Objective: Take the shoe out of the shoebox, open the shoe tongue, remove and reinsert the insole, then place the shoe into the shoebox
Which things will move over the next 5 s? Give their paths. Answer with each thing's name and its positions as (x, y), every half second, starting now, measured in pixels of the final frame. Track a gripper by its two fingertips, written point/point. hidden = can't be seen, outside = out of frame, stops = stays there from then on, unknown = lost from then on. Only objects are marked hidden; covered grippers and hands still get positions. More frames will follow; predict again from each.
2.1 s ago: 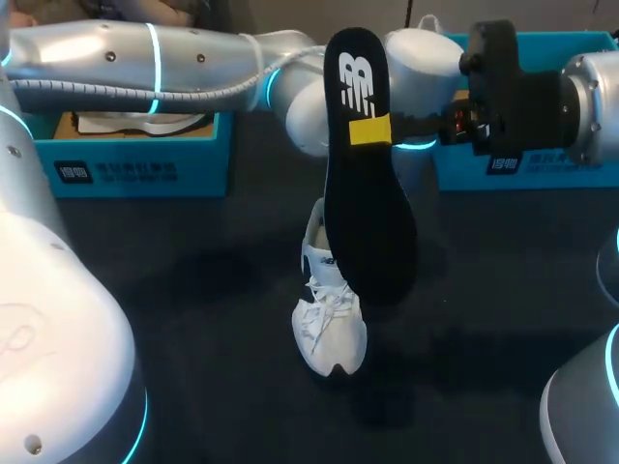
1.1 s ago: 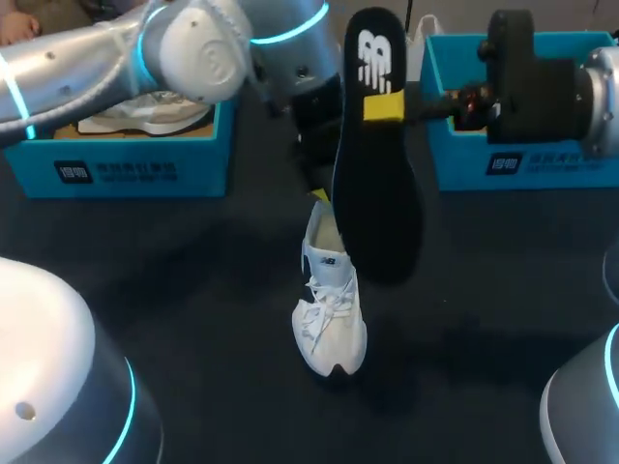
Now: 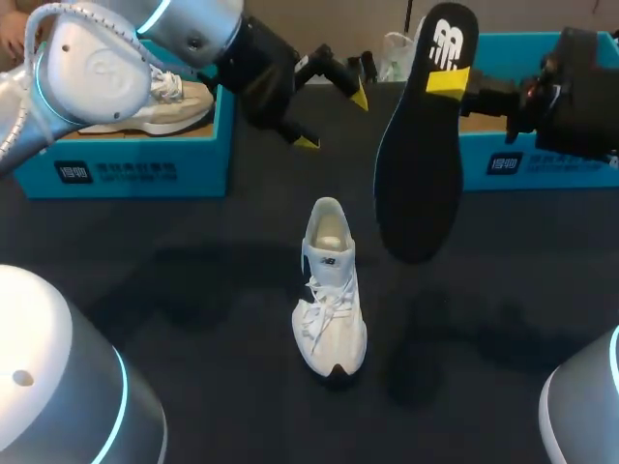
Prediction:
black and blue insole: (426, 138) (438, 124) (434, 99) (417, 71) (410, 61) (390, 72) (362, 93) (357, 93) (355, 91) (343, 101) (329, 114)
robot's left gripper: (364, 108)/(320, 142) (363, 75)/(327, 117) (344, 48)/(324, 98) (338, 43)/(328, 98) (341, 49)/(330, 104) (346, 52)/(342, 104) (366, 60)/(361, 105) (362, 80)/(360, 96) (358, 87)/(358, 91) (331, 99)/(331, 102) (322, 114)/(322, 118)
robot's right gripper: (428, 86)/(428, 87) (449, 69)/(448, 71) (437, 46)/(437, 48) (414, 28)/(414, 30) (407, 21)/(407, 23) (385, 30)/(385, 32) (356, 49)/(356, 50) (355, 54)/(355, 55) (358, 46)/(358, 66) (397, 49)/(396, 102) (424, 56)/(419, 107)

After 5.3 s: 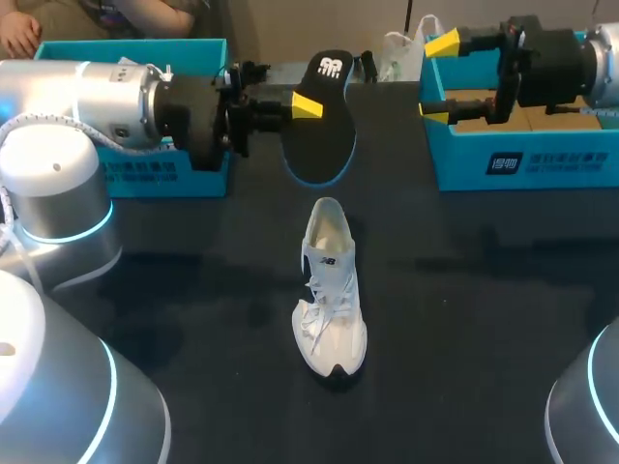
black and blue insole: (321, 122) (324, 108) (328, 95) (331, 86) (333, 89) (336, 102) (339, 121) (345, 134) (352, 141) (358, 141) (358, 141)
robot's left gripper: (322, 114)/(322, 117) (323, 106)/(323, 110) (324, 101)/(323, 105) (333, 88)/(333, 92) (332, 84)/(332, 86) (337, 95)/(336, 95) (338, 100)/(337, 98) (342, 104)/(342, 101) (350, 113)/(350, 110) (355, 113)/(355, 110) (356, 113)/(356, 110)
robot's right gripper: (425, 56)/(420, 108) (425, 56)/(421, 108) (425, 56)/(421, 108) (425, 56)/(421, 108) (425, 56)/(421, 108) (425, 56)/(420, 108) (425, 56)/(420, 108) (421, 68)/(422, 115) (408, 67)/(426, 111) (389, 54)/(425, 96) (382, 51)/(428, 87)

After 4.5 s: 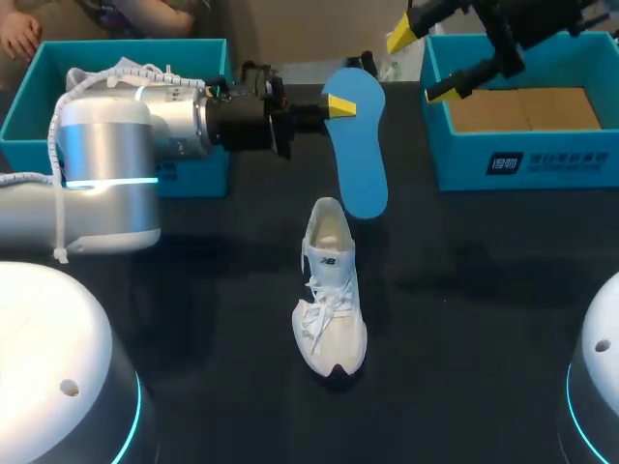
robot's right gripper: (389, 54)/(425, 96) (382, 51)/(428, 87) (380, 49)/(433, 66) (362, 62)/(426, 66) (333, 66)/(401, 67) (324, 72)/(392, 68) (321, 70)/(389, 66) (337, 57)/(404, 64) (383, 63)/(442, 81) (404, 71)/(450, 100) (408, 81)/(438, 119)

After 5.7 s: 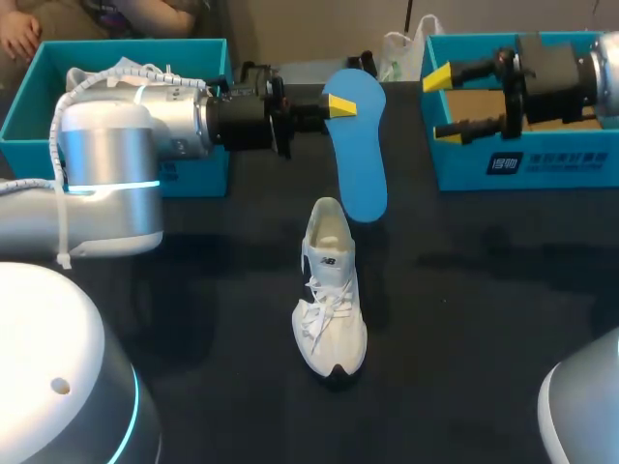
black and blue insole: (358, 141) (349, 130) (341, 119) (334, 104) (328, 86) (324, 70) (323, 76) (330, 83) (325, 99) (324, 105) (331, 101)
robot's left gripper: (356, 113)/(356, 110) (356, 113)/(356, 110) (348, 108)/(347, 106) (330, 94)/(330, 94) (329, 94)/(329, 95) (324, 84)/(324, 86) (324, 90)/(324, 93) (328, 94)/(328, 97) (325, 100)/(324, 103) (324, 105)/(323, 108) (331, 107)/(331, 109)
robot's right gripper: (424, 91)/(434, 133) (423, 94)/(431, 135) (423, 93)/(431, 134) (423, 93)/(431, 134) (423, 92)/(431, 134) (423, 93)/(431, 134) (423, 92)/(431, 134) (423, 92)/(431, 134) (423, 93)/(431, 134) (423, 93)/(431, 134) (406, 98)/(413, 138)

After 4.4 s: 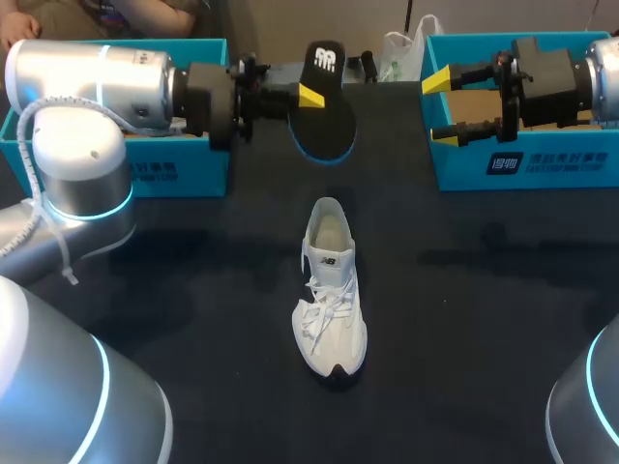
black and blue insole: (323, 106) (330, 102) (338, 104) (355, 106) (369, 105) (368, 105) (376, 104) (383, 89) (378, 87) (375, 88) (372, 89)
robot's left gripper: (323, 105)/(323, 108) (329, 105)/(328, 107) (337, 109)/(337, 110) (355, 112)/(354, 114) (369, 109)/(368, 111) (368, 105)/(367, 109) (344, 84)/(340, 121) (312, 90)/(307, 146) (298, 123)/(293, 179) (297, 137)/(289, 190) (296, 152)/(286, 203)
robot's right gripper: (423, 93)/(431, 134) (414, 93)/(420, 134) (382, 108)/(390, 138) (369, 121)/(372, 136) (362, 124)/(364, 133) (362, 127)/(362, 128) (369, 126)/(369, 127) (376, 120)/(377, 120) (372, 124)/(371, 124) (369, 123)/(369, 122) (367, 127)/(366, 126)

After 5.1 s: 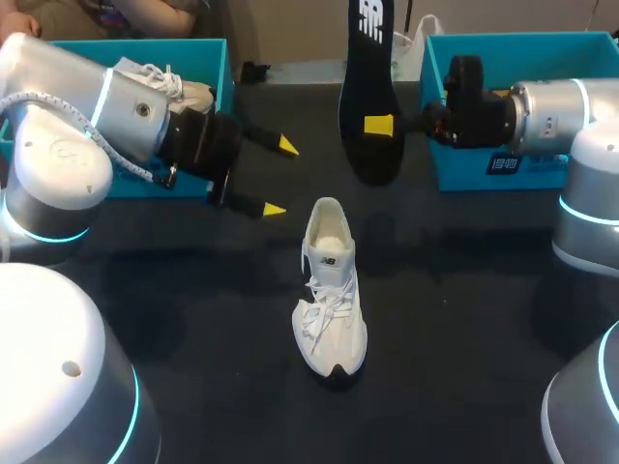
black and blue insole: (371, 89) (362, 101) (354, 113) (346, 123) (340, 132) (335, 141) (338, 148) (332, 157) (333, 169) (331, 183) (332, 195)
robot's left gripper: (294, 159)/(283, 209) (287, 194)/(276, 240) (290, 195)/(279, 240) (290, 195)/(279, 240) (287, 208)/(279, 251) (281, 211)/(277, 251) (290, 209)/(290, 248) (294, 211)/(295, 249) (296, 214)/(297, 253) stops
robot's right gripper: (364, 126)/(364, 125) (353, 148)/(353, 147) (341, 157)/(341, 157) (342, 157)/(341, 157) (337, 172)/(337, 171) (328, 178)/(328, 178) (329, 184)/(329, 183) (324, 191)/(324, 190) (324, 201)/(324, 200) (323, 213)/(323, 212) (324, 227)/(324, 227)

